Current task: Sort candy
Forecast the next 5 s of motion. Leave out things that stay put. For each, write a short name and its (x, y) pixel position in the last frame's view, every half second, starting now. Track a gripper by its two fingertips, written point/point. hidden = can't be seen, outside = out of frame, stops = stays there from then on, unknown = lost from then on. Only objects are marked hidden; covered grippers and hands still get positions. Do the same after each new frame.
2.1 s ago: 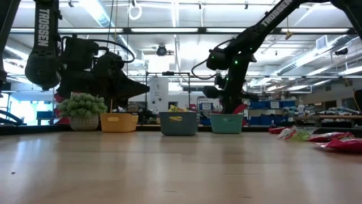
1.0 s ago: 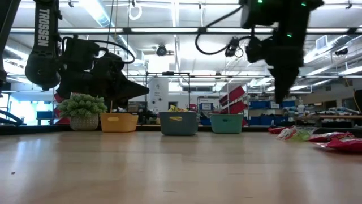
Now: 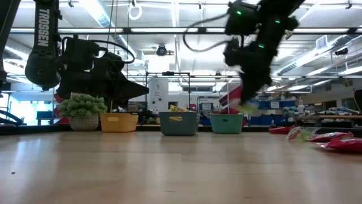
green candy in clear wrapper: (302, 134) (302, 134) (302, 134) (302, 134) (302, 134) (289, 126) (255, 107) (232, 98) (228, 110) (228, 118) hidden
robot's right gripper: (240, 105)/(240, 105) (223, 101)/(224, 101) (221, 115)/(223, 116) (219, 101)/(226, 103) (283, 92)/(281, 92) (311, 134)/(295, 130) (280, 120)/(279, 120) (227, 93)/(227, 93) (226, 113)/(228, 113) (226, 115)/(230, 116) (231, 95)/(232, 95)

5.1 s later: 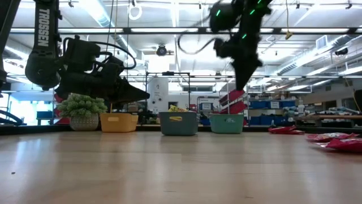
green candy in clear wrapper: hidden hidden hidden hidden (278, 96) (216, 97) (225, 111) hidden hidden hidden hidden
robot's right gripper: (239, 90)/(239, 90) (308, 86)/(308, 86) outside outside (267, 87)/(267, 87) (218, 95)/(218, 95) (223, 108)/(223, 108) (223, 125)/(225, 125) (218, 93)/(220, 94) (304, 91)/(304, 91) outside

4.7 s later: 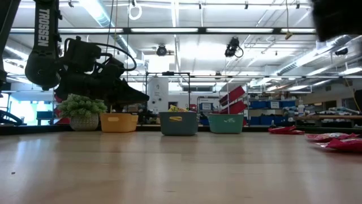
green candy in clear wrapper: hidden hidden hidden (300, 101) (228, 100) hidden hidden hidden hidden hidden hidden
robot's left gripper: (148, 99)/(148, 99) (150, 93)/(150, 93) (152, 92)/(152, 92) (139, 89)/(139, 89) (133, 86)/(133, 86) (113, 100)/(113, 100) (58, 89)/(58, 89) outside outside outside outside
robot's right gripper: outside outside outside (296, 98)/(296, 98) (228, 97)/(228, 97) (222, 115)/(224, 115) (223, 95)/(224, 96) (213, 85)/(213, 85) (206, 76)/(206, 76) stops

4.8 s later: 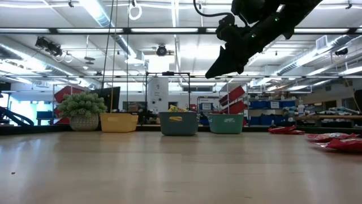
green candy in clear wrapper: hidden hidden (111, 68) (194, 59) (226, 79) (232, 95) hidden hidden hidden hidden hidden
robot's left gripper: outside outside (136, 73)/(136, 73) (191, 58)/(191, 58) (232, 76)/(232, 76) (230, 94)/(230, 93) (227, 99)/(229, 96) (229, 96)/(233, 92) (212, 71)/(212, 70) (159, 70)/(159, 70) (27, 66)/(27, 66)
robot's right gripper: (206, 76)/(206, 76) (208, 70)/(208, 70) (222, 58)/(222, 58) (235, 58)/(235, 58) (241, 62)/(241, 62) (242, 63)/(242, 63) (242, 63)/(242, 63) (242, 63)/(242, 63) (233, 70)/(233, 70) (234, 77)/(234, 77) (234, 75)/(234, 75)

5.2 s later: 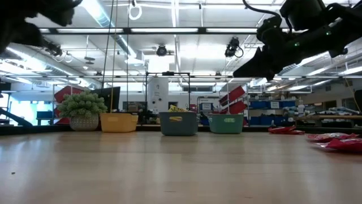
green candy in clear wrapper: hidden hidden hidden hidden hidden (72, 114) (171, 96) (194, 104) (217, 112) (225, 115) (226, 116)
robot's left gripper: outside outside outside outside outside (112, 102)/(112, 102) (191, 88)/(191, 88) (219, 102)/(219, 102) (221, 108)/(222, 107) (220, 96)/(223, 95) (217, 68)/(217, 68)
robot's right gripper: (234, 74)/(234, 74) (234, 74)/(234, 74) (234, 74)/(234, 74) (234, 74)/(234, 74) (234, 74)/(234, 74) (233, 75)/(233, 75) (234, 77)/(234, 77) (234, 78)/(234, 78) (234, 78)/(234, 78) (238, 82)/(239, 82) (269, 111)/(272, 109)

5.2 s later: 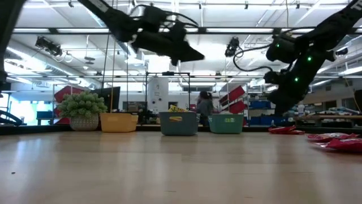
red Skittles packet: (282, 130) (282, 130) (274, 128) (271, 130) (269, 132) (259, 124) (236, 102) (220, 84) (207, 68) (194, 67) (155, 82)
robot's left gripper: (203, 57)/(203, 57) (157, 40)/(157, 39) (143, 40)/(143, 40) (152, 43)/(152, 41) (160, 51)/(158, 46) (159, 54)/(157, 49) (160, 51)/(158, 46) (175, 38)/(173, 41) (195, 51)/(193, 57) (196, 58)/(195, 59) (158, 72)/(158, 72)
robot's right gripper: (275, 117)/(278, 115) (282, 132)/(285, 129) (275, 127)/(275, 127) (240, 80)/(240, 80) (253, 104)/(254, 103) (274, 137)/(276, 132) (257, 120)/(257, 120) (213, 67)/(213, 67) (208, 66)/(208, 66) (207, 63)/(207, 64) (217, 63)/(219, 65)

